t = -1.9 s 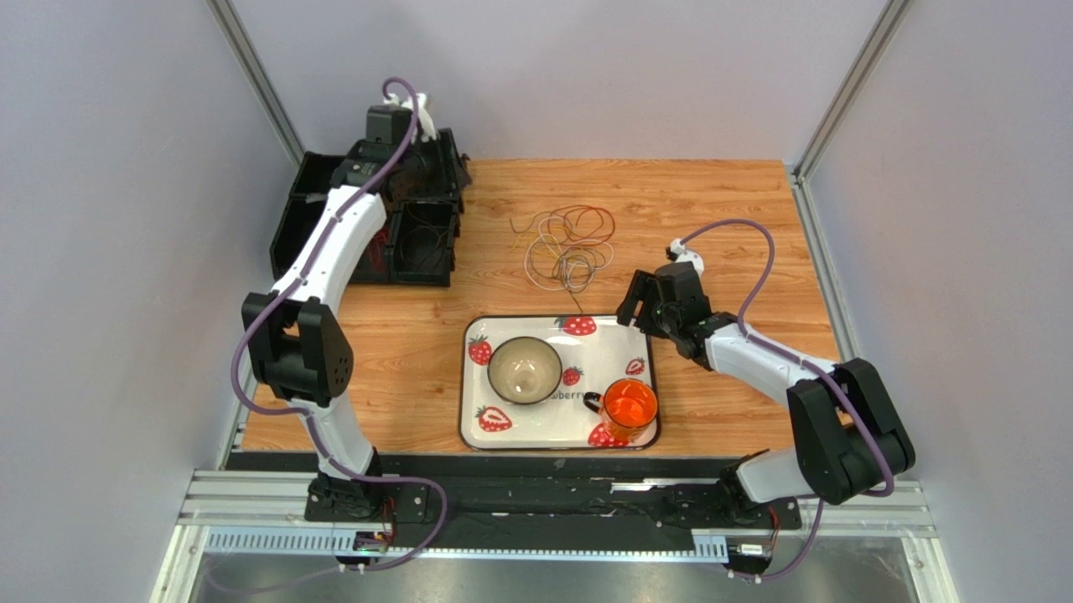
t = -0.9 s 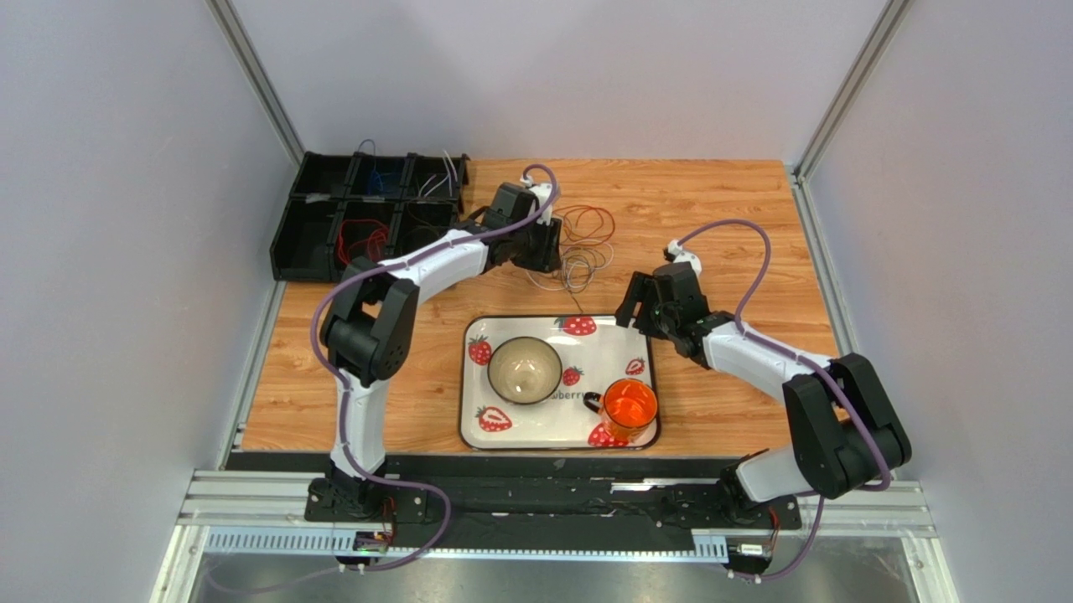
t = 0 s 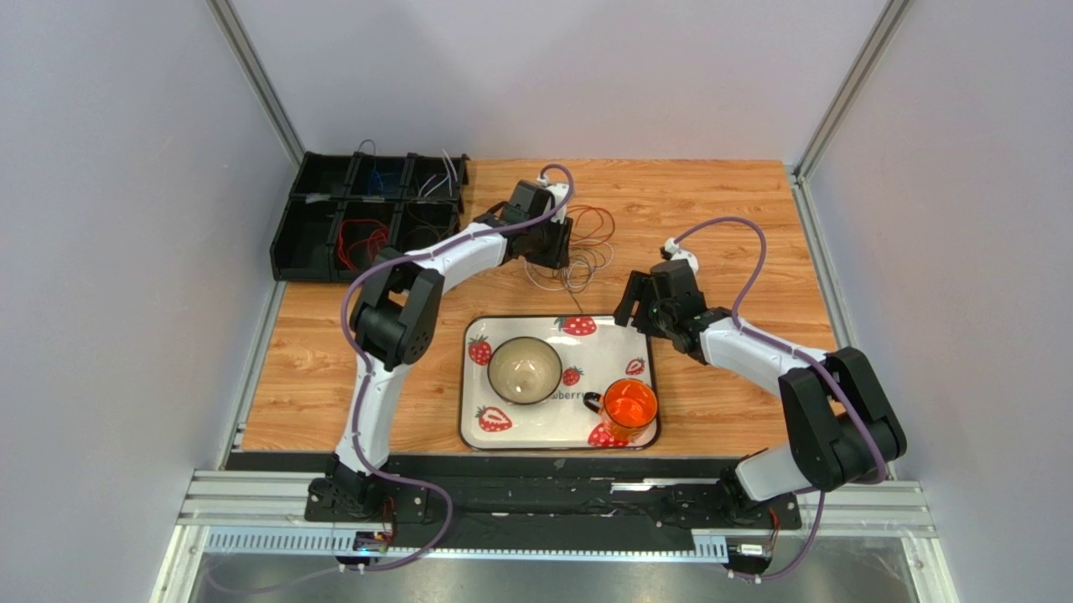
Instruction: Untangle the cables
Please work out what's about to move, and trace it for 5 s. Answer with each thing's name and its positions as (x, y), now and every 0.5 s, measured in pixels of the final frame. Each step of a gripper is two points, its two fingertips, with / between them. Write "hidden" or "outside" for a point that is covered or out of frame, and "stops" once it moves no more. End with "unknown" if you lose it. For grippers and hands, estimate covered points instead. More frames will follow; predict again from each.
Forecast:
white cable: (565, 261) (565, 261) (567, 261) (568, 259) (568, 261) (567, 262) (567, 261) (567, 261) (566, 259) (564, 254) (571, 198)
thin dark cable: (572, 268) (572, 268) (572, 267) (572, 258) (570, 255) (569, 260) (568, 261) (567, 261) (567, 261) (566, 261) (571, 211)
robot's left gripper: (558, 261)/(570, 265) (560, 262)/(569, 265) (564, 268)/(564, 268) (568, 250)/(568, 250) (550, 224)/(571, 230) (528, 238)/(552, 244) (520, 254)/(533, 257) (529, 262)/(529, 262) (527, 258)/(527, 258) (527, 255)/(527, 255) (551, 150)/(551, 150)

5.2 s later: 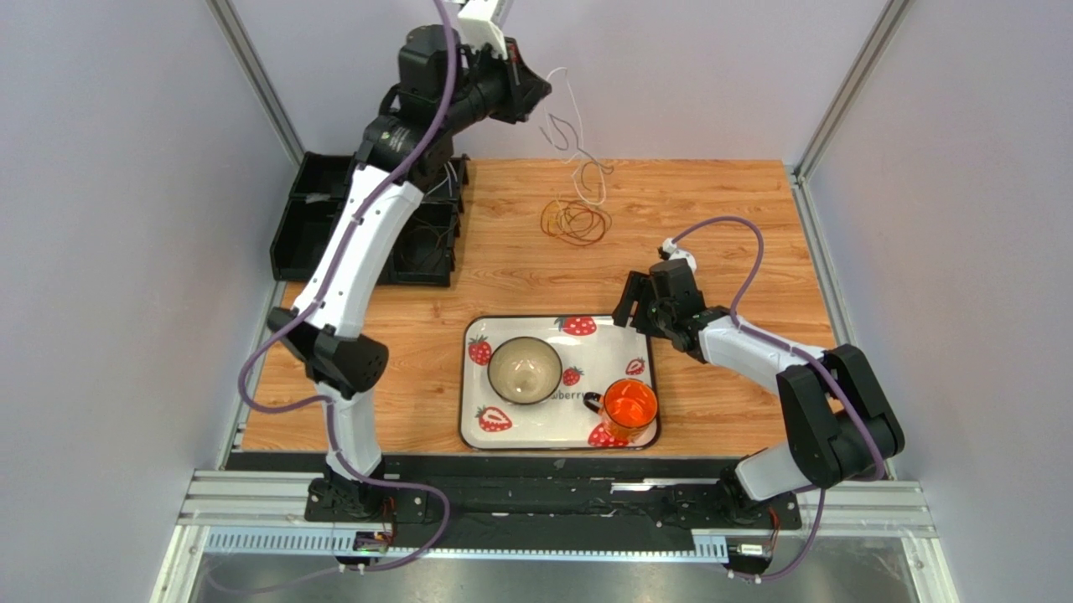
white cable: (578, 147) (578, 185) (584, 209) (576, 219) (574, 219) (573, 219) (573, 215) (503, 133) (449, 129) (435, 134) (437, 118)
thin dark cable: (577, 162) (598, 232) (600, 237) (600, 240) (600, 240) (600, 240) (602, 240) (602, 244) (589, 258) stops
robot's left gripper: (551, 87)/(551, 87) (574, 105)/(574, 105) (561, 152)/(561, 152) (565, 164)/(565, 164) (569, 165)/(569, 165) (570, 166)/(570, 166) (544, 156)/(544, 156) (407, 45)/(407, 45) (398, 37)/(398, 37) (384, 53)/(384, 53) (378, 28)/(378, 28)
robot's right gripper: (615, 314)/(645, 322) (615, 314)/(645, 322) (612, 305)/(641, 311) (598, 253)/(630, 249) (581, 248)/(611, 242) (592, 234)/(597, 233) (620, 243)/(620, 243) (625, 265)/(625, 265) (628, 272)/(628, 272) (634, 290)/(634, 290) (632, 295)/(632, 295)

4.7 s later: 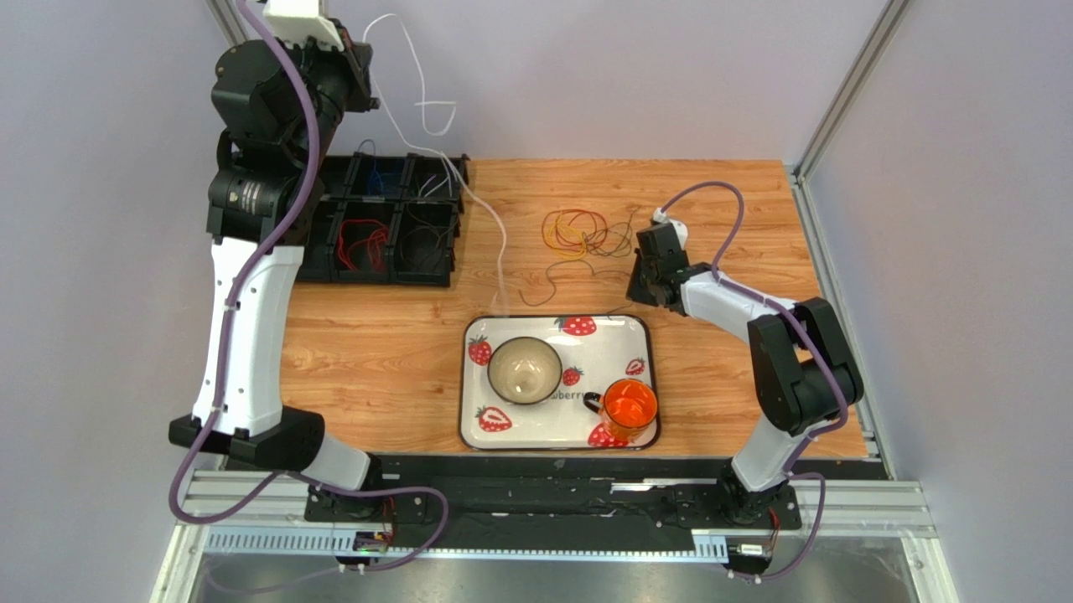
white cable: (444, 144) (431, 99) (438, 89) (449, 95) (449, 102) (461, 108) (495, 116) (510, 118) (501, 125) (463, 169) (469, 190)
robot's left gripper: (369, 46)/(369, 46) outside outside outside outside outside outside (490, 7)/(490, 7) (430, 7)/(430, 7) (408, 74)/(408, 74) (411, 111)/(411, 111)

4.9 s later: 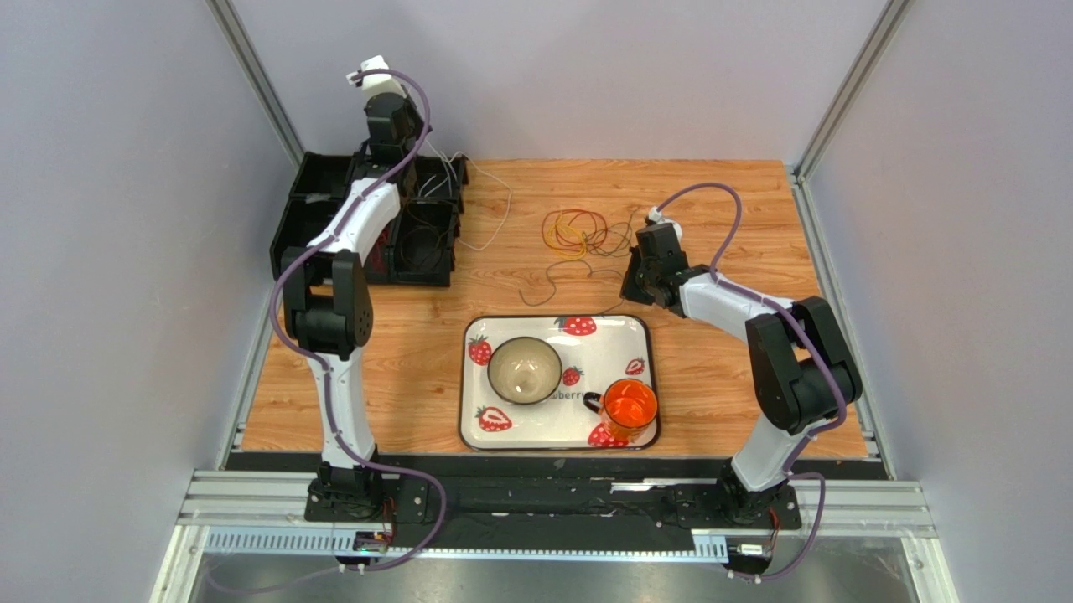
robot's left gripper: (411, 108)/(411, 108) (425, 144)/(425, 144) (428, 172)/(429, 171) (408, 164)/(437, 153) (465, 156)/(493, 157) (490, 185)/(514, 187) (510, 196)/(532, 195) (502, 213)/(525, 210) (516, 215)/(525, 212) (527, 215)/(527, 215) (519, 199)/(519, 199)

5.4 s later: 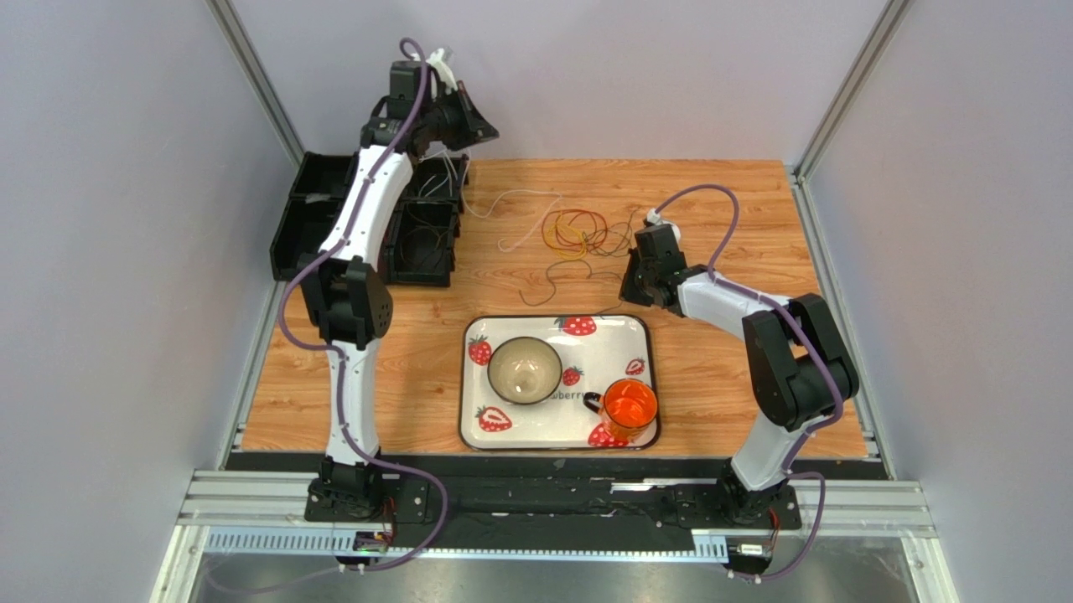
white cable: (488, 194) (495, 203) (488, 203) (486, 203) (486, 203) (486, 202) (483, 196) (461, 160) (448, 152) (437, 158) (439, 158)
robot's left gripper: (498, 134)/(498, 134) (494, 147)/(506, 144) (536, 231)/(547, 234) (533, 237)/(543, 244) (537, 241)/(547, 248) (546, 246)/(546, 246) (543, 235)/(543, 235) (530, 111)/(530, 111) (467, 64)/(467, 64) (439, 93)/(439, 93) (448, 125)/(448, 125)

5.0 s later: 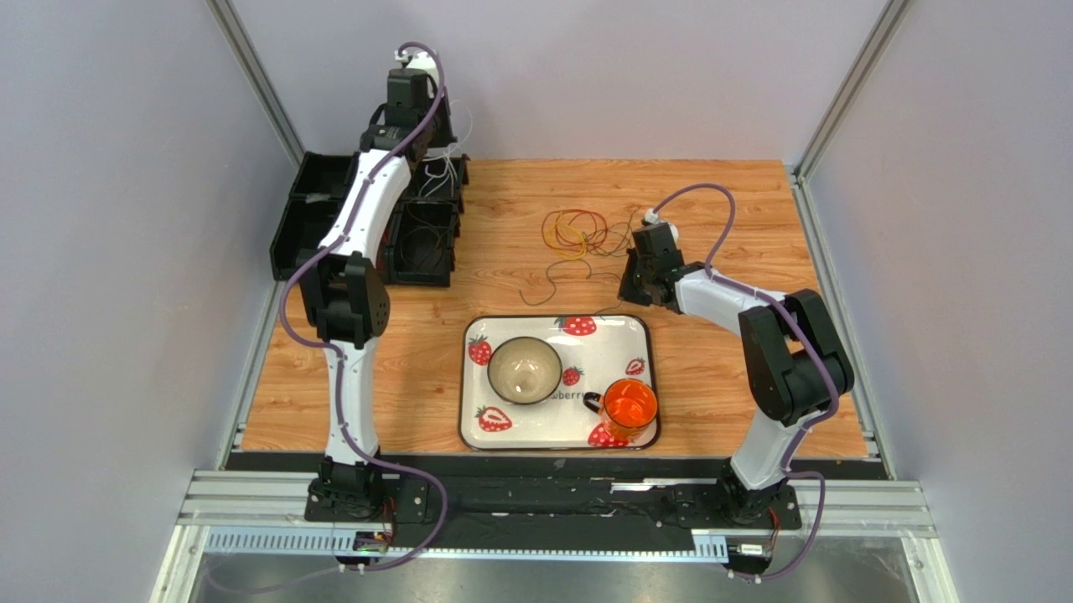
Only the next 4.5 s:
robot's left gripper: (448, 130)/(448, 130) (437, 156)/(437, 156) (440, 166)/(440, 166) (436, 167)/(453, 160) (423, 124)/(448, 116) (468, 212)/(489, 209) (533, 263)/(549, 263) (572, 285)/(589, 275) (594, 271)/(608, 256) (599, 278)/(611, 266)

